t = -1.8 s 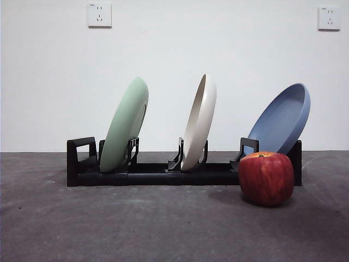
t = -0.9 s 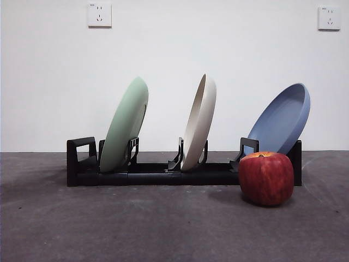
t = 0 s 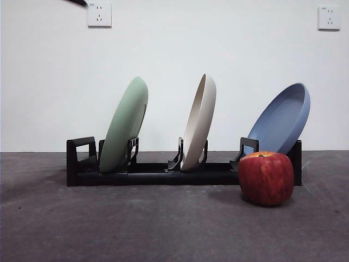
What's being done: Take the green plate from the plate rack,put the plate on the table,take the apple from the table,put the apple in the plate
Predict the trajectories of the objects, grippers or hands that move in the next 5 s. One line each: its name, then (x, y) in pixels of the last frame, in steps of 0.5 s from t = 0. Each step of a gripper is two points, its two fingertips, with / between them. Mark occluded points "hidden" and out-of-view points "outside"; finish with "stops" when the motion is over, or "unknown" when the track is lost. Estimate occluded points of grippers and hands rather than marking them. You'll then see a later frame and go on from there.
green plate: (124, 125) (124, 125) (125, 124) (131, 103) (134, 67) (131, 7) (90, 3) (82, 74) (84, 161) (92, 197) (97, 210)
left gripper: (87, 6)/(113, 0) (118, 72)/(145, 54) (124, 97)/(151, 82) (137, 72)/(151, 65) (147, 53)/(152, 52) outside outside (106, 97)/(116, 102) (118, 150)/(126, 155) (134, 200)/(143, 207) (135, 223)/(153, 236)

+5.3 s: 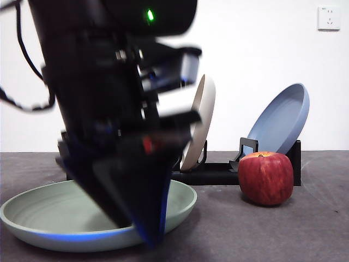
red apple: (266, 179) (266, 179) (266, 179) (266, 179) (266, 179) (265, 179) (246, 156) (190, 91) (126, 56) (102, 108) (105, 175)
left gripper: (125, 228)/(155, 247) (106, 0)/(140, 10) outside outside outside outside outside outside outside outside outside
right gripper: outside outside (259, 46)/(308, 69) (236, 135)/(284, 136) (237, 170)/(280, 163) (245, 180)/(283, 169) (226, 152)/(267, 149) (171, 74)/(216, 95) (100, 37)/(157, 66) (74, 95)/(134, 108) (77, 171)/(135, 165)

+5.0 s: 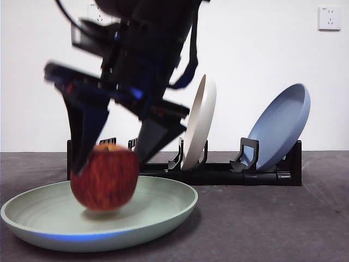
red apple: (105, 177) (105, 186) (104, 186) (102, 185) (98, 186) stops
right gripper: (77, 174)/(135, 168) (77, 185)/(134, 174) (79, 191)/(138, 179) (84, 189)/(151, 181) (81, 91)/(146, 105) (98, 42)/(159, 66) outside outside outside outside outside

